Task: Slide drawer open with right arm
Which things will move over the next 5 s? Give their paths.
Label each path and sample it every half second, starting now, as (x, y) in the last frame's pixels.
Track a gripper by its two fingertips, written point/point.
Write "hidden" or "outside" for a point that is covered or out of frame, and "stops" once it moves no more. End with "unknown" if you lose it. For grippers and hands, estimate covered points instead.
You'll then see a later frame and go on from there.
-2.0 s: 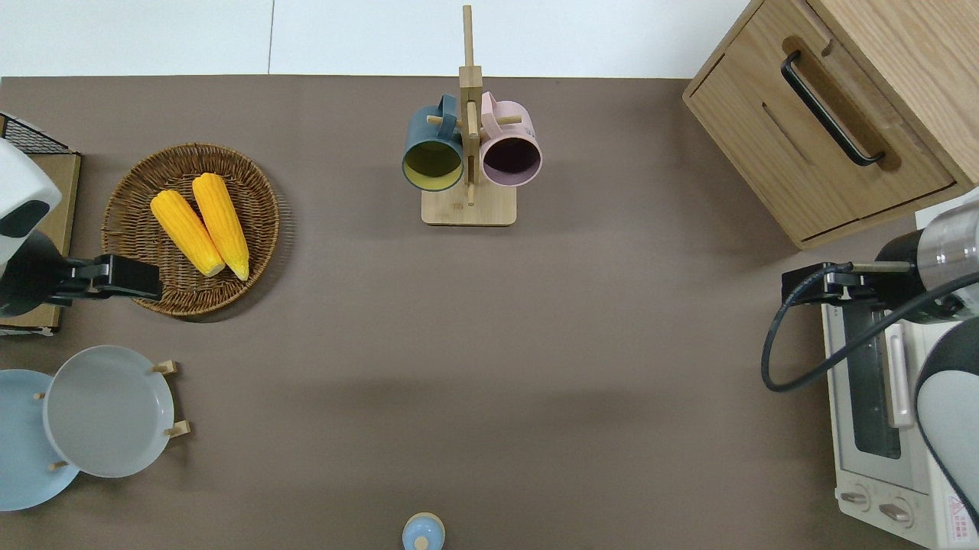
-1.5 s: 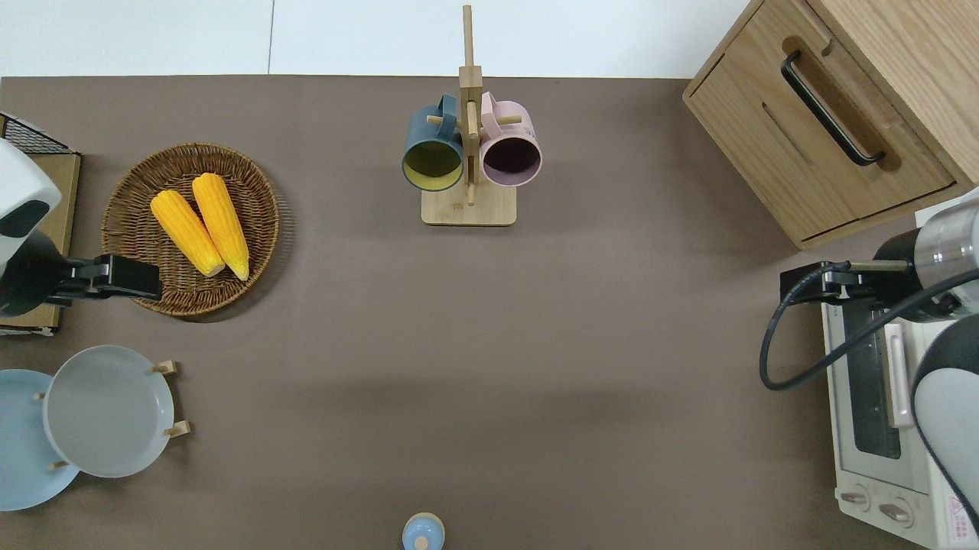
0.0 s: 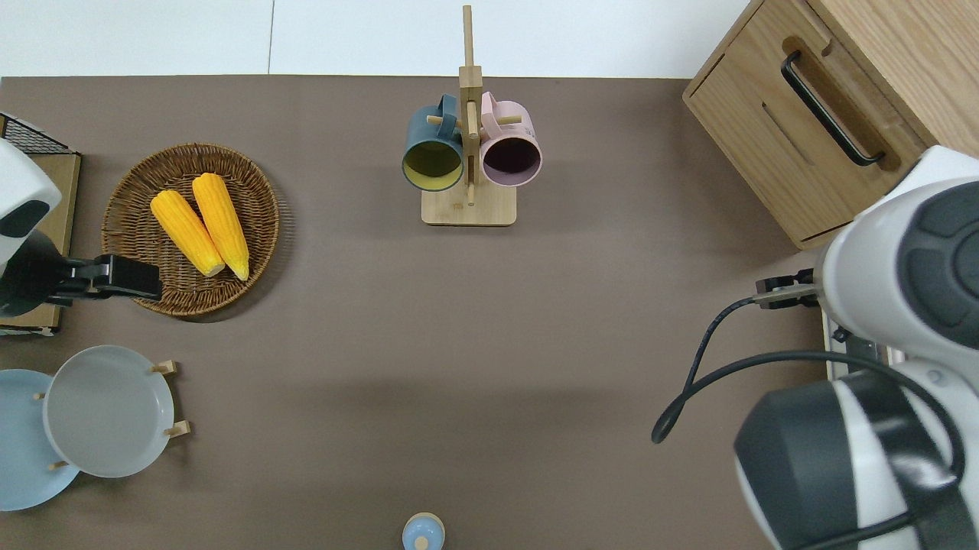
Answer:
robot's right gripper: (898, 268)/(796, 284) (856, 262)/(764, 280) (828, 247)/(754, 266) (815, 247)/(750, 263) (803, 251)/(747, 264) (794, 223)/(741, 239) (789, 212)/(745, 231) (794, 207)/(751, 227) (809, 200)/(765, 220) (839, 170)/(793, 193) (865, 156)/(814, 181)

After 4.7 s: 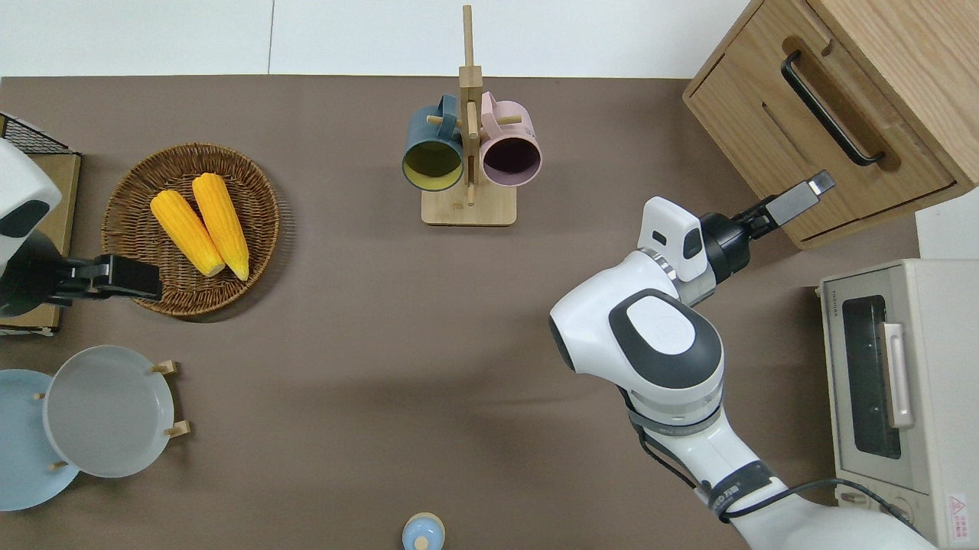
wooden drawer with black handle: (841, 104) (841, 104) (841, 104) (841, 104) (841, 104) (841, 104) (841, 104) (841, 104) (841, 104) (834, 109) (815, 124)
robot's right gripper: (859, 158)/(809, 182) (874, 153)/(821, 177) (880, 149)/(827, 174) (890, 132)/(834, 159) (862, 121)/(811, 149) (846, 97)/(801, 131) (850, 84)/(806, 121) (843, 93)/(832, 103) (840, 94)/(831, 102) (817, 110)/(809, 117) (774, 138)/(767, 144)

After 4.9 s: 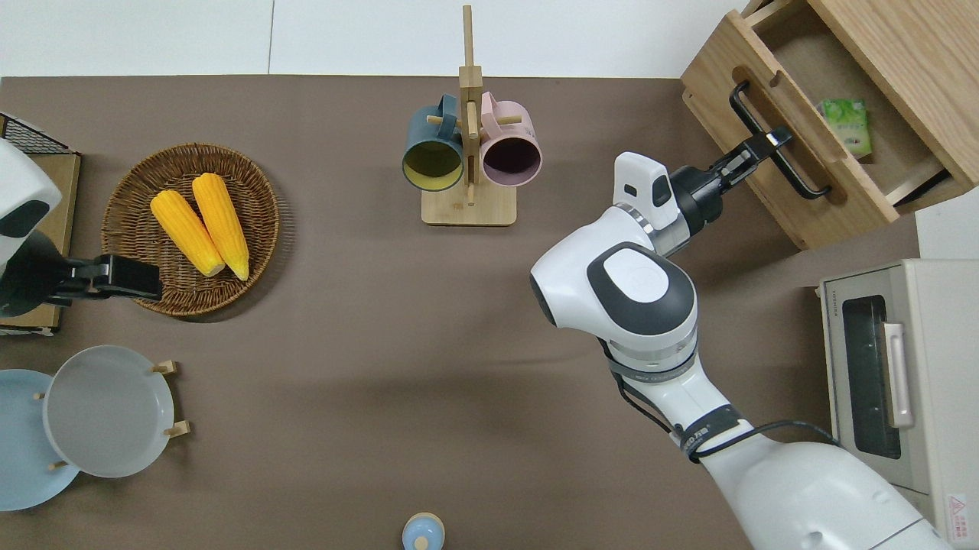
wooden drawer with black handle: (820, 121) (801, 133) (786, 143) (777, 149) (769, 153) (765, 156) stops
small green carton: (844, 128) (811, 150) (785, 167) (768, 180) (752, 190) (742, 197) stops
robot's right gripper: (786, 130)/(778, 137) (749, 155)/(743, 161) (717, 178)/(712, 183) (698, 192)/(692, 197) (681, 203)/(676, 207) (676, 206)/(671, 211) (674, 208)/(670, 212) (673, 209)/(668, 213) (670, 202)/(646, 220) (667, 213)/(639, 229) (649, 228)/(608, 242)

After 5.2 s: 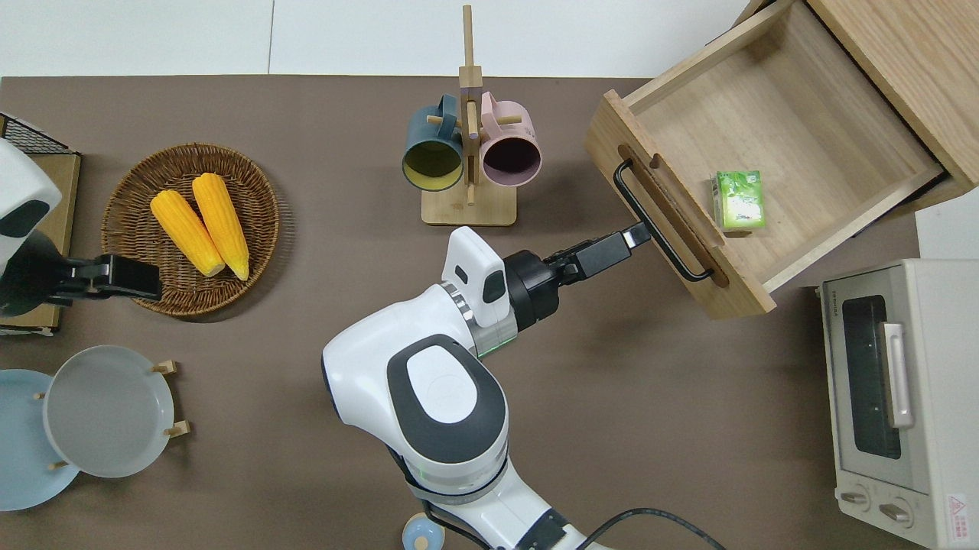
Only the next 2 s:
robot's right gripper: (644, 233)/(596, 247) (677, 255)/(604, 266) (755, 256)/(663, 258) (869, 252)/(774, 246) (902, 256)/(816, 249)

